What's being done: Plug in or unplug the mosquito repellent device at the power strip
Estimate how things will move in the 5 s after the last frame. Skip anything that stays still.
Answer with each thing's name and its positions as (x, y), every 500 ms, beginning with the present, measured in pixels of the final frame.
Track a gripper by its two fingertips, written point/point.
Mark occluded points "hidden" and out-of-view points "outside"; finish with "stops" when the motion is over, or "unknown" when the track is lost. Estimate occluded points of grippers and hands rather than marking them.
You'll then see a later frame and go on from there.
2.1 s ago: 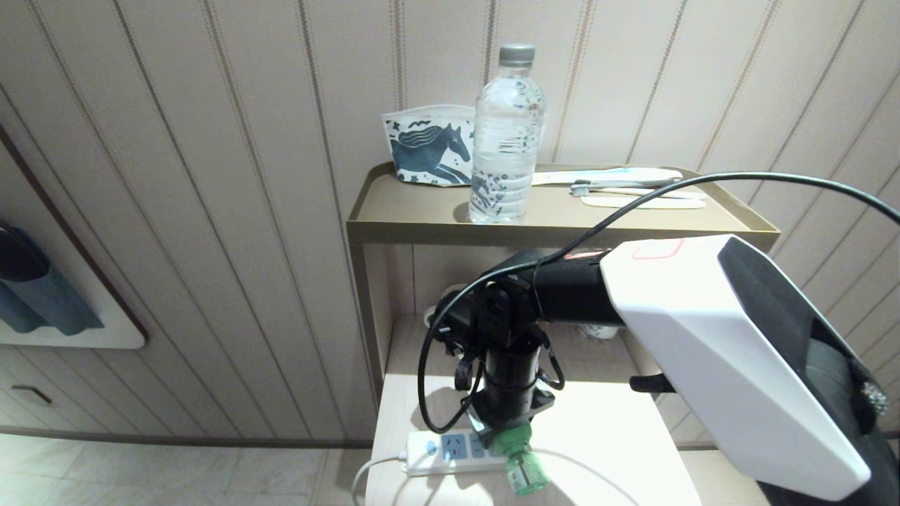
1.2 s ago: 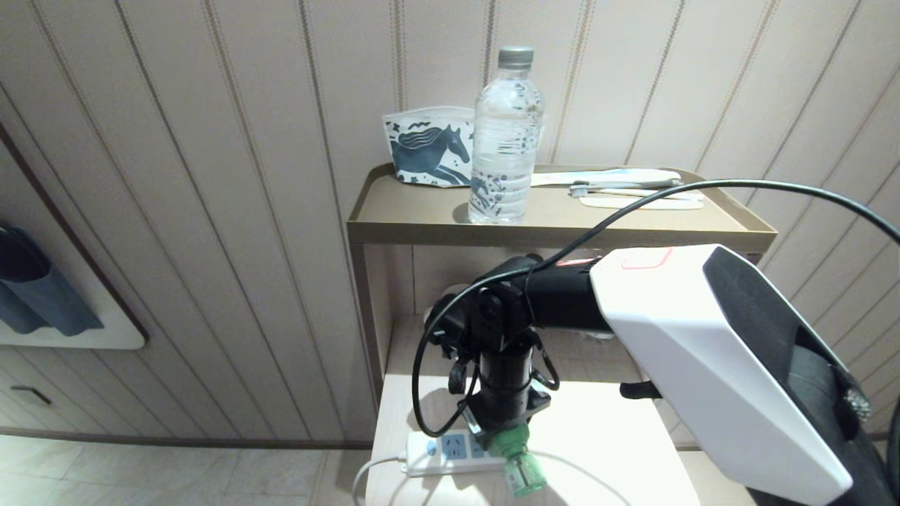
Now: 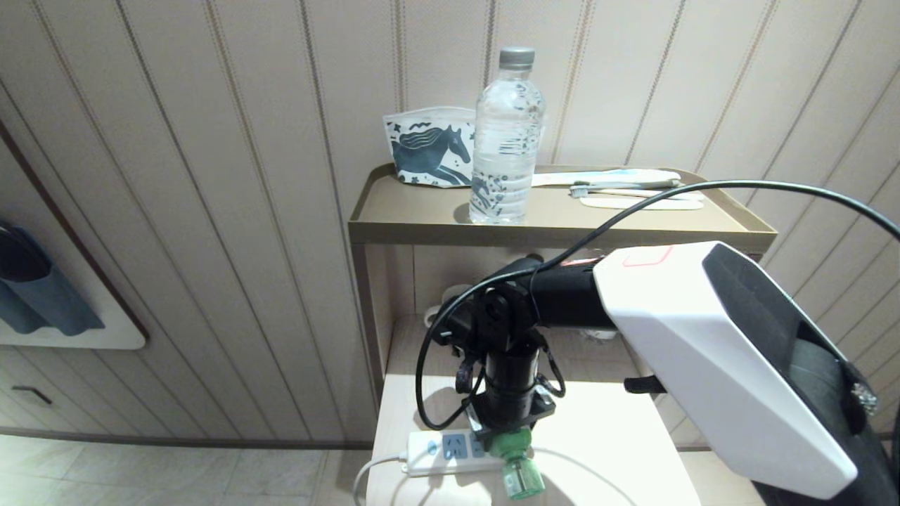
robot's right gripper: (503, 469)/(537, 454) (507, 468)/(541, 454) (506, 470)/(540, 455) (507, 474)/(540, 459) (503, 466)/(536, 452) (504, 462)/(537, 448) (504, 461)/(545, 443) (496, 461)/(550, 436) (490, 447)/(552, 422) (492, 426)/(563, 401) (559, 449)/(601, 430)

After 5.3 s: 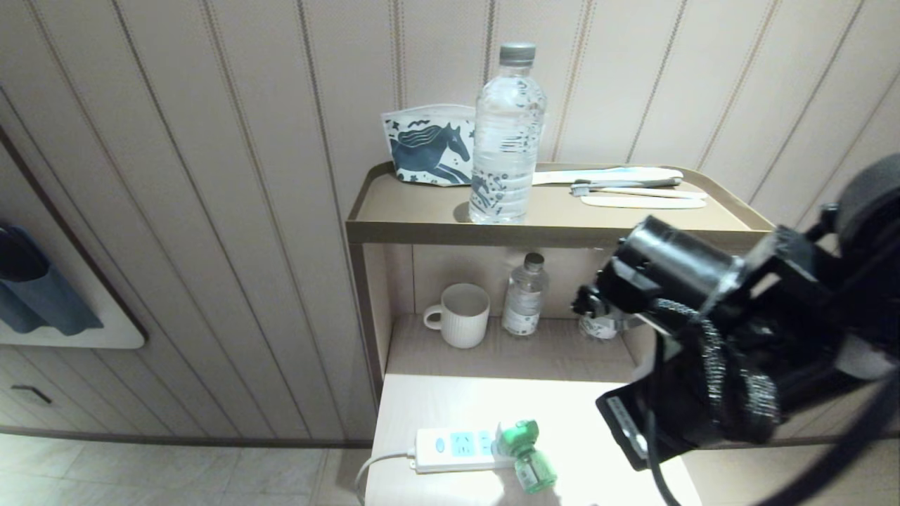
robot's right gripper: (627, 454)/(631, 452) (817, 457)/(821, 456) outside outside outside outside outside outside outside outside (714, 406)/(717, 405)

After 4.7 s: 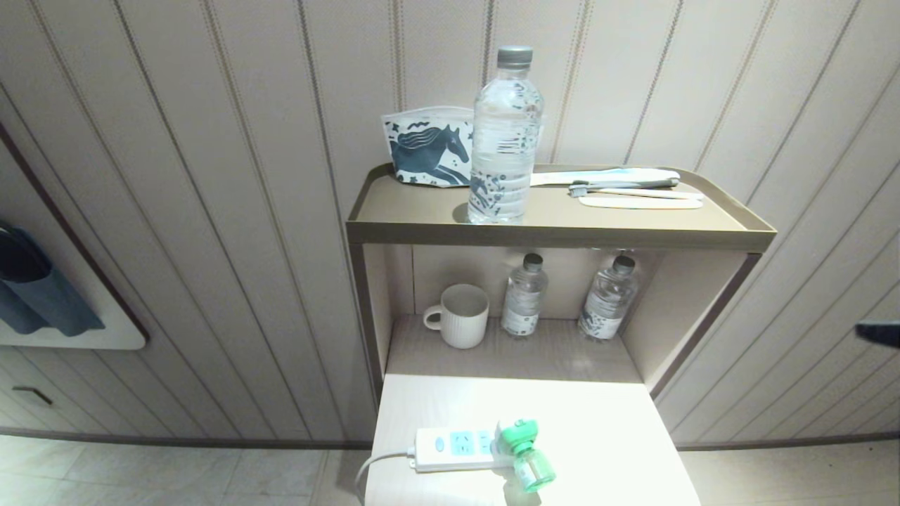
robot's left gripper: outside outside outside outside outside outside outside outside outside outside (195, 455)/(197, 455)
robot's right gripper: (846, 346)/(848, 346) (661, 396)/(663, 395) (553, 401)/(591, 379) (520, 429)/(575, 394) (508, 454)/(566, 414) (493, 460)/(550, 420) (497, 462)/(542, 429) (504, 460)/(533, 438) (506, 461)/(535, 440) (505, 457)/(534, 436) (502, 451)/(532, 430)

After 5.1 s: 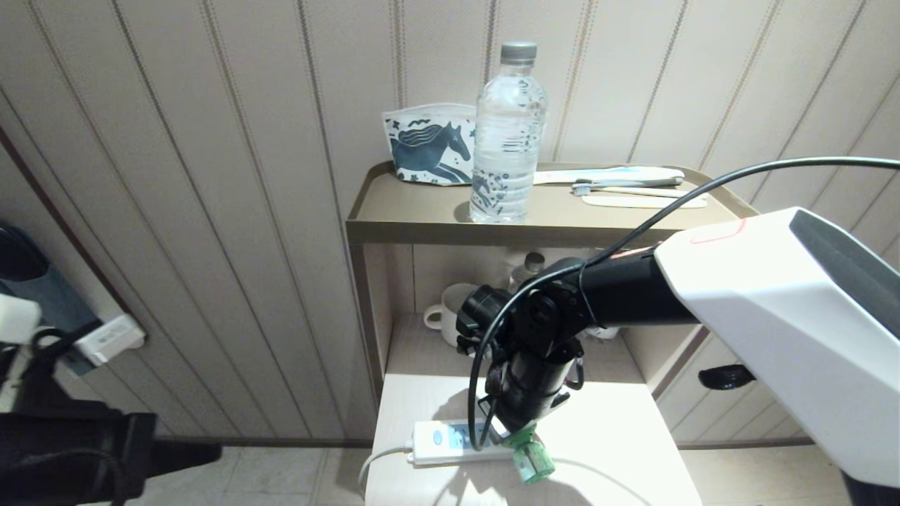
green mosquito repellent device: (525, 447) (521, 443) (517, 446) (516, 450) (516, 453) (516, 454) (516, 454) (517, 453) (512, 452) (507, 441) (503, 427)
robot's left gripper: (221, 459)/(222, 458) (354, 441)/(355, 441) (390, 434)/(391, 434) (404, 435)/(405, 435) (410, 425)/(412, 425) (418, 433)/(419, 433) (458, 434)/(459, 434) (454, 456)/(456, 456) (436, 457)/(437, 457) (431, 462)/(432, 462) (429, 461)/(430, 461)
robot's right gripper: (502, 450)/(531, 429) (498, 447)/(528, 426) (492, 449)/(522, 428) (492, 456)/(521, 435) (492, 461)/(521, 438) (492, 465)/(521, 442) (491, 464)/(520, 441) (490, 461)/(519, 440) (484, 455)/(514, 435) (482, 453)/(511, 432) (474, 427)/(504, 408)

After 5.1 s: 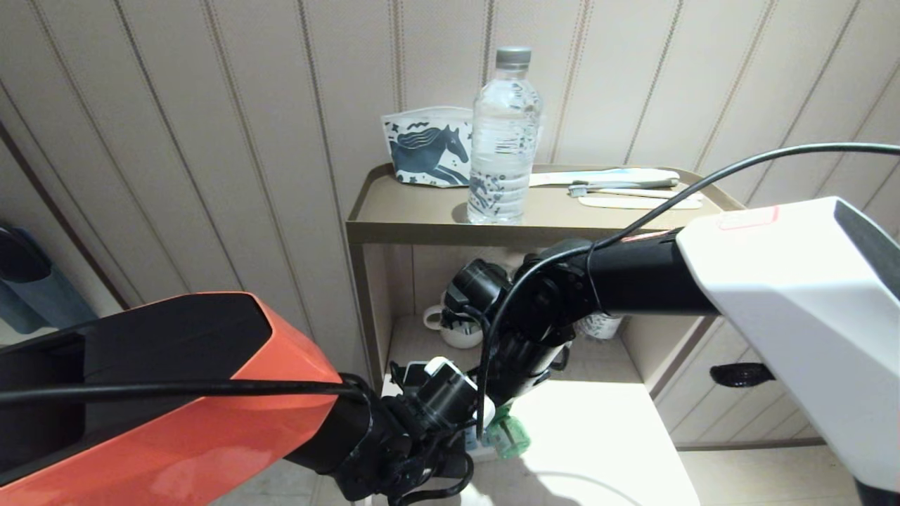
green mosquito repellent device: (502, 423) (532, 428) (574, 435) (613, 446) (644, 455) (660, 440) (658, 408) (641, 409) (636, 415) stops
robot's left gripper: (428, 461)/(430, 461) (429, 446)/(431, 446) (437, 417)/(438, 418) (399, 410)/(401, 410) (279, 416)/(281, 416) outside outside outside outside outside outside
robot's right gripper: (474, 424)/(504, 405) (499, 418)/(529, 400) (543, 426)/(575, 409) (578, 436)/(612, 418) (612, 448)/(648, 430) (630, 423)/(670, 410) (631, 389)/(674, 383) (612, 396)/(653, 391) (609, 405)/(648, 399) stops

